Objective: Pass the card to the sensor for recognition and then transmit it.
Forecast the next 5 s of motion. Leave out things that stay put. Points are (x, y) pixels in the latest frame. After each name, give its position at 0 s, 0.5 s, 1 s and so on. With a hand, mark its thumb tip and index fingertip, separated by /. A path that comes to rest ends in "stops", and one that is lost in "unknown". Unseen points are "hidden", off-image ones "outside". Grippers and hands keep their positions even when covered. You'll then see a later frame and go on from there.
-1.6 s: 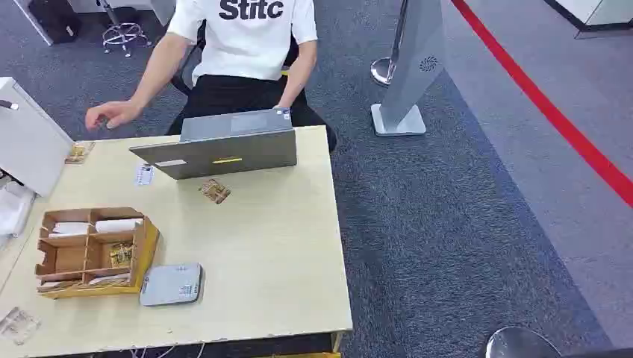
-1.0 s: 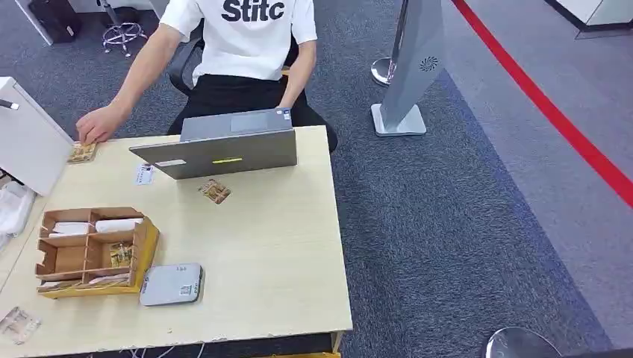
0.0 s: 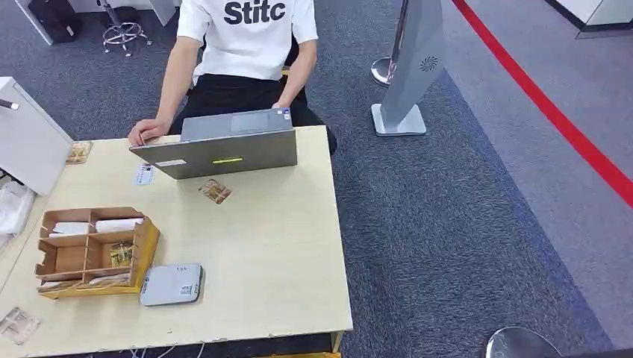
brown printed card: (144, 141) (146, 141) (147, 141) (141, 138) (122, 134) (104, 121) (74, 111) (42, 119) (37, 122) (30, 112) (64, 150)
five-fingered robot hand: outside outside outside outside outside (86, 192)/(30, 130) (59, 156)/(26, 73) (35, 132)/(2, 47) (35, 133)/(3, 47) (23, 118)/(16, 92) (69, 153)/(68, 144)
human hand on the left: (144, 136)/(136, 143) (146, 136)/(138, 143) (147, 136)/(139, 143) (141, 133)/(133, 140) (123, 128)/(115, 134) (106, 114)/(99, 115) (80, 102)/(71, 99) (51, 111)/(38, 112) (46, 115)/(31, 115) (37, 107)/(26, 105) (117, 81)/(112, 85)

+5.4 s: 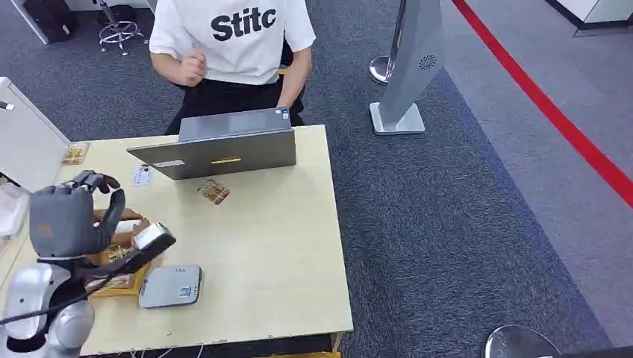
brown printed card: (99, 190) (122, 228) (145, 267) (159, 287) (161, 291) (159, 289) (142, 268) (82, 188) (61, 150) (67, 139) (94, 120)
five-fingered robot hand: (119, 193)/(116, 185) (135, 232)/(131, 223) (152, 272)/(145, 262) (162, 293)/(155, 282) (165, 296)/(158, 285) (164, 293)/(157, 283) (147, 272)/(141, 262) (81, 195)/(76, 185) (62, 159)/(56, 146) (74, 149)/(68, 133) (102, 160)/(53, 89)
human hand on the left: (199, 56)/(199, 67) (217, 79)/(214, 87) (236, 102)/(230, 108) (243, 111)/(236, 116) (242, 111)/(236, 116) (242, 111)/(236, 116) (241, 104)/(235, 110) (227, 73)/(230, 84) (169, 88)/(169, 94) (81, 135)/(69, 128) (104, 115)/(92, 112)

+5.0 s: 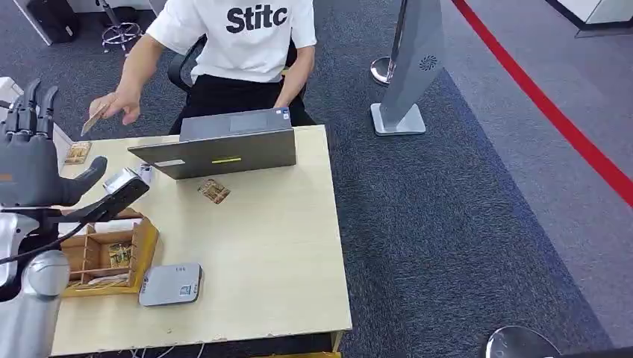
brown printed card: (94, 120) (85, 144) (76, 153) stops
five-fingered robot hand: (102, 160)/(53, 89) (102, 162)/(51, 92) (112, 243)/(111, 176) (88, 323)/(96, 257) (90, 321)/(97, 256) (95, 322)/(99, 257) (100, 322)/(101, 259) (105, 322)/(103, 260) (99, 319)/(93, 257) (92, 314)/(85, 251) (90, 297)/(82, 236)
human hand on the left: (104, 115)/(92, 112) (91, 136)/(80, 136) (74, 131)/(60, 136) (108, 130)/(96, 132) (240, 109)/(232, 115) stops

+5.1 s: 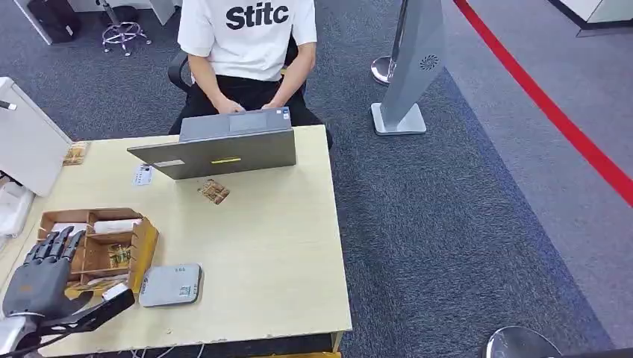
thin printed card: (109, 280) (109, 280) (109, 280) (109, 280) (109, 280) (109, 280) (109, 278) (111, 272) (112, 266) (52, 201) (21, 148)
five-fingered robot hand: (90, 294)/(82, 232) (108, 290)/(104, 230) (114, 310)/(115, 248) (115, 301)/(112, 243) (116, 300)/(113, 241) (116, 300)/(112, 242) (112, 297)/(109, 246) (104, 284)/(104, 254) (96, 271)/(98, 261) (58, 203)/(60, 194) (25, 153)/(26, 142)
human hand on the left: (244, 110)/(236, 116) (246, 110)/(237, 116) (236, 110)/(230, 116) (235, 110)/(229, 116) (240, 109)/(233, 116) (242, 109)/(235, 116) (239, 109)/(232, 116) (236, 109)/(230, 116) (234, 110)/(228, 116) (214, 74)/(223, 88) (81, 93)/(66, 123)
human hand on the right: (261, 108)/(265, 116) (264, 108)/(267, 116) (262, 108)/(266, 116) (260, 108)/(264, 116) (263, 108)/(266, 116) (262, 108)/(266, 116) (263, 108)/(267, 116) (261, 108)/(265, 116) (260, 108)/(264, 116) (265, 109)/(269, 117) (274, 111)/(277, 118)

